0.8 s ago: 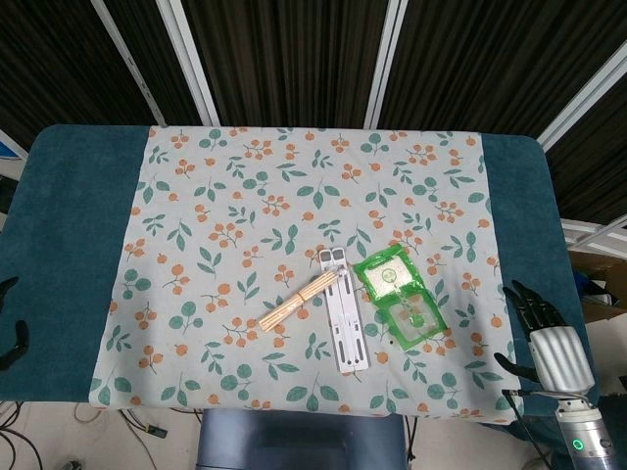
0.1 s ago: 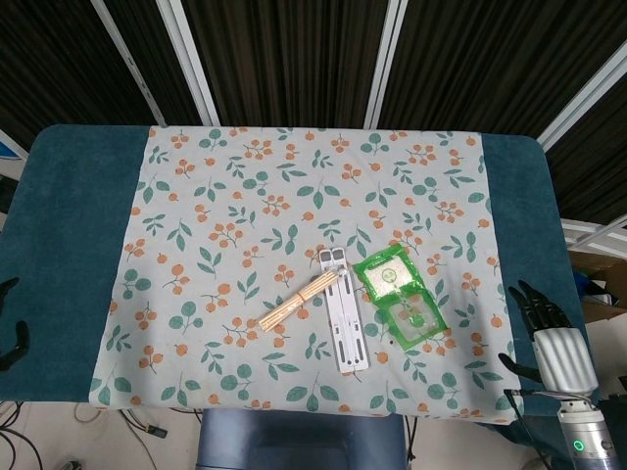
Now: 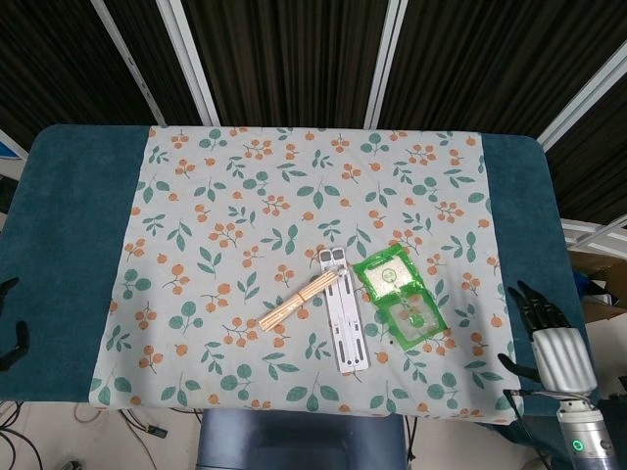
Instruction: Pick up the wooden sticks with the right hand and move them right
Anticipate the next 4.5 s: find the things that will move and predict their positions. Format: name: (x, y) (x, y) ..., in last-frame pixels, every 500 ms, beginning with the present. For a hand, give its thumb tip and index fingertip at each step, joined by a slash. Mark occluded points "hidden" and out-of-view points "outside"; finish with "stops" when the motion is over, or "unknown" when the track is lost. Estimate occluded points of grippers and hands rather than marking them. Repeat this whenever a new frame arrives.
bundle of wooden sticks: (301, 299) (301, 299) (301, 299) (301, 299) (301, 299) (301, 299) (302, 302) (302, 298) (322, 268) (358, 241)
left robot hand: (21, 322)/(18, 279) (19, 322)/(15, 280) (18, 322)/(13, 280) (17, 323)/(11, 281) (15, 323)/(8, 281) stops
right robot hand: (498, 354)/(508, 288) (449, 329)/(444, 267) (397, 308)/(378, 250) (343, 308)/(315, 257) (314, 312)/(286, 275) (305, 312)/(283, 285) (302, 311)/(283, 292) (300, 305)/(287, 289) (318, 276)/(315, 261) (353, 249)/(355, 234)

